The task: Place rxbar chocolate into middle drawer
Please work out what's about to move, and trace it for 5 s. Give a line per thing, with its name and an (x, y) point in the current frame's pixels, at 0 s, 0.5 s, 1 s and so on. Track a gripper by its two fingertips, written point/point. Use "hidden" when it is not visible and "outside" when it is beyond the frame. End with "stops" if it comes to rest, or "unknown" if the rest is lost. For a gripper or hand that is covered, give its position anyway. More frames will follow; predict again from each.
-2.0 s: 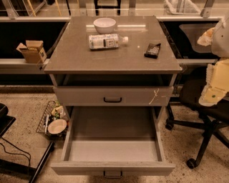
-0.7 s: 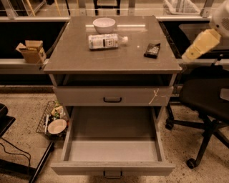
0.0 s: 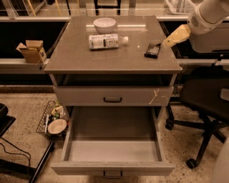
black rxbar chocolate bar: (152, 51) (152, 51) (152, 51) (152, 51) (152, 51) (152, 51) (152, 51) (152, 51) (153, 51) (153, 48) (155, 42)
robot gripper with yellow fingers: (164, 45)/(183, 36) (161, 43)/(185, 35) (151, 35)/(184, 33) (141, 31)/(181, 33) (137, 36)/(174, 37) (137, 42)/(172, 43) (137, 45)/(170, 47) (143, 49)/(163, 51) (145, 50)/(160, 52) (146, 48)/(161, 50) (148, 43)/(163, 44)

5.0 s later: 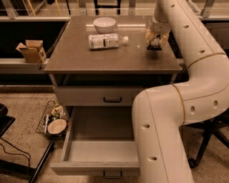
black rxbar chocolate bar: (155, 42) (161, 41) (167, 46) (174, 54) (180, 62) (182, 71) (174, 85) (162, 99) (157, 102) (142, 117) (129, 130)
robot gripper with yellow fingers: (148, 43)/(163, 44) (153, 42)/(168, 44) (159, 47)/(174, 49) (166, 54)/(180, 57) (172, 61)/(187, 64) (176, 70)/(187, 72) (169, 87)/(175, 85) (156, 100)/(162, 98) (150, 103)/(157, 100) (136, 119)/(142, 116) (123, 132)/(129, 129)

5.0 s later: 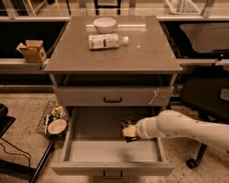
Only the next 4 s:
black rxbar chocolate bar: (129, 130) (119, 134) (109, 138) (109, 138) (107, 139) (108, 147) stops
robot gripper with yellow fingers: (123, 132)/(129, 129) (113, 137)/(118, 134) (103, 141)/(108, 138) (103, 141)/(109, 138) (102, 141)/(108, 138) (98, 143)/(113, 134) (96, 143)/(114, 133) (97, 145)/(116, 133) (101, 147)/(118, 134)

